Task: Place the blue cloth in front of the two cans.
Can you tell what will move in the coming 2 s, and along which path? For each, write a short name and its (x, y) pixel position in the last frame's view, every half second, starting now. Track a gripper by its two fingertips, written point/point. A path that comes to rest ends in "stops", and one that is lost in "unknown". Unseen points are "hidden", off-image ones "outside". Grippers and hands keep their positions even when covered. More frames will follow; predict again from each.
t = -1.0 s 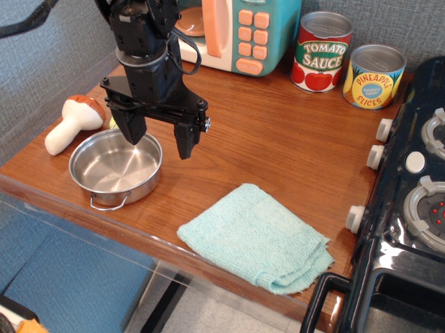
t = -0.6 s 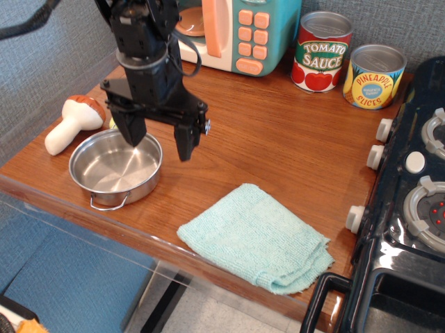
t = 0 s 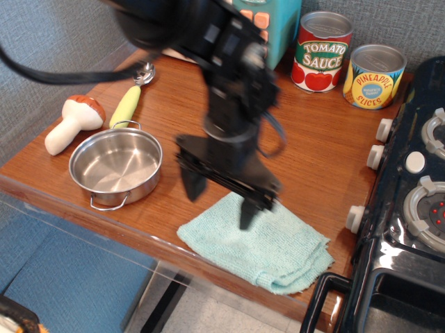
light blue folded cloth: (256, 239) (258, 236) (271, 221) (269, 156) (288, 142)
black robot gripper: (193, 201)/(244, 230) (225, 231)/(273, 263) (243, 211)/(290, 234) (242, 146)/(291, 158) (259, 128)/(306, 140)

